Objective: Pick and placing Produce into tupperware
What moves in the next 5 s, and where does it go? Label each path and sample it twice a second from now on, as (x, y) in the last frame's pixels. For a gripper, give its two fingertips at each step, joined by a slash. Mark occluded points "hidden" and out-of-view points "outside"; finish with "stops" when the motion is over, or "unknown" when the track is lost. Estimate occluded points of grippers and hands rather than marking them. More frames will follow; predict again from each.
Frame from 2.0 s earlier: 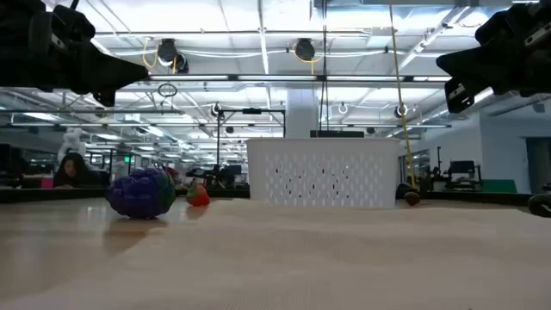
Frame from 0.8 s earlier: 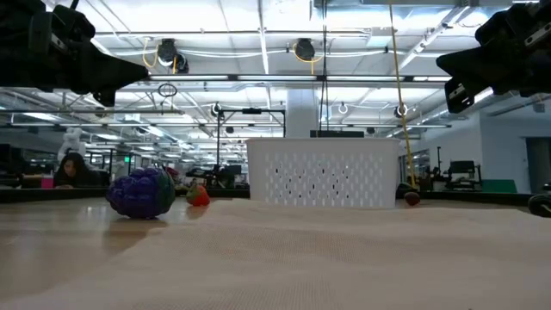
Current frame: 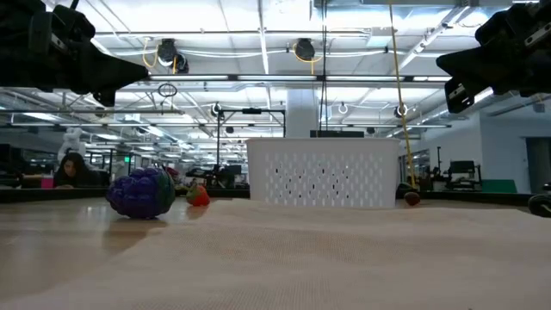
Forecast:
robot's left gripper: (148, 73)/(146, 72) (148, 73)/(146, 72) (148, 73)/(146, 72) (148, 73)/(146, 72) (148, 73)/(146, 72) (148, 73)/(146, 71) (145, 77)/(143, 75) (145, 74)/(144, 72) (140, 36)/(137, 34) (158, 18)/(157, 17) outside
robot's right gripper: (440, 66)/(440, 66) (440, 66)/(440, 66) (440, 66)/(440, 66) (440, 65)/(440, 65) (440, 63)/(440, 63) (440, 55)/(440, 55) stops

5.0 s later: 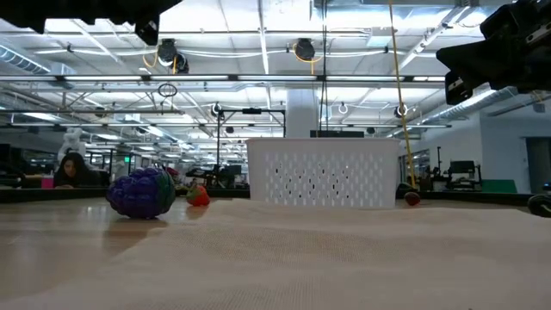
robot's left gripper: outside outside outside outside outside outside outside outside outside outside (190, 16)/outside

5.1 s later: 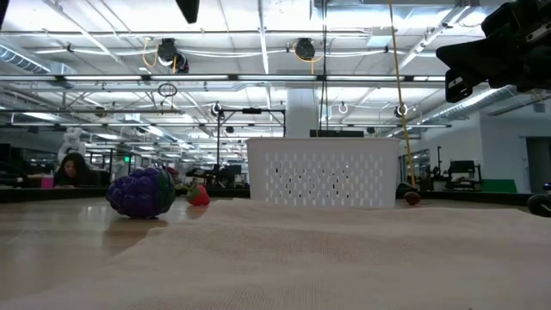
purple toy grape bunch: (140, 194) (140, 194) (140, 194) (140, 194) (140, 194) (140, 194) (140, 194) (140, 194) (148, 184) (167, 132) (197, 34)
robot's left gripper: (189, 24)/(171, 1) (194, 69)/(167, 56) (186, 108)/(154, 98) (175, 146)/(143, 135) (165, 156)/(139, 146) (155, 185)/(126, 182) (161, 206)/(131, 207) (162, 215)/(132, 219) (165, 213)/(147, 215) (184, 162)/(167, 161) (211, 60)/(197, 48)

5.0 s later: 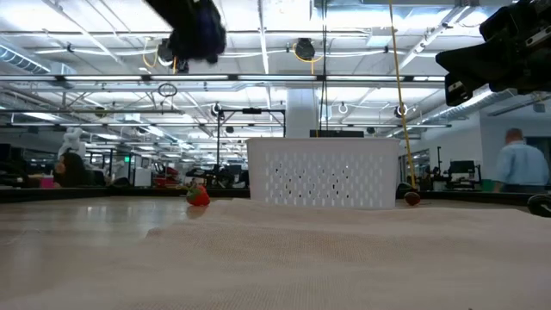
purple toy grape bunch: (197, 34) (172, 11) (180, 3) (198, 20) (217, 38) (242, 48) (280, 62) (302, 93) (309, 113) (314, 123) (315, 132)
robot's left gripper: (211, 60)/(197, 48) (185, 36)/(177, 22) (192, 25)/(189, 12) (192, 30)/(189, 18) (221, 49)/(220, 39) (244, 66)/(246, 57) (291, 70)/(293, 60) (305, 116)/(300, 110) (317, 128)/(310, 125) (322, 134)/(306, 133) (325, 150)/(310, 151)

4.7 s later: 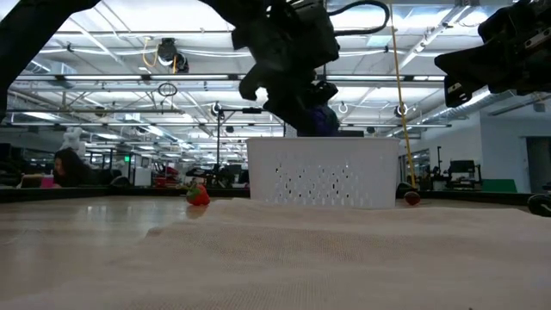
purple toy grape bunch: (318, 124) (313, 138) (315, 141) (313, 148) (314, 167) (315, 174) (316, 175) (316, 179) (317, 184) stops
robot's left gripper: (328, 139)/(313, 139) (324, 153)/(311, 154) (324, 154)/(316, 156) (325, 162)/(319, 164) (325, 178)/(318, 181) (324, 183)/(317, 186) (325, 183)/(317, 186) (326, 183)/(317, 186) (325, 177)/(314, 182) (322, 158)/(313, 163) (317, 155)/(317, 155)

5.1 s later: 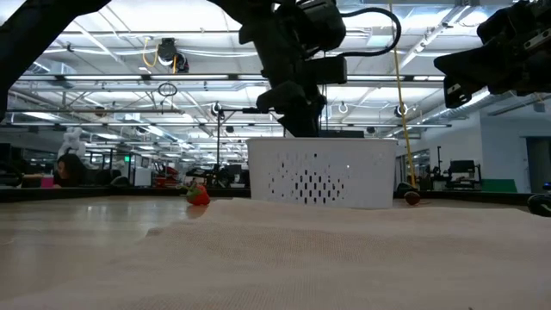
robot's left gripper: (317, 155)/(317, 155) (323, 104)/(323, 104) (299, 20)/(299, 20) outside outside (199, 18)/(199, 18) (183, 43)/(183, 43) (172, 50)/(172, 50) (138, 40)/(138, 40) (137, 52)/(137, 52) (137, 52)/(137, 52)

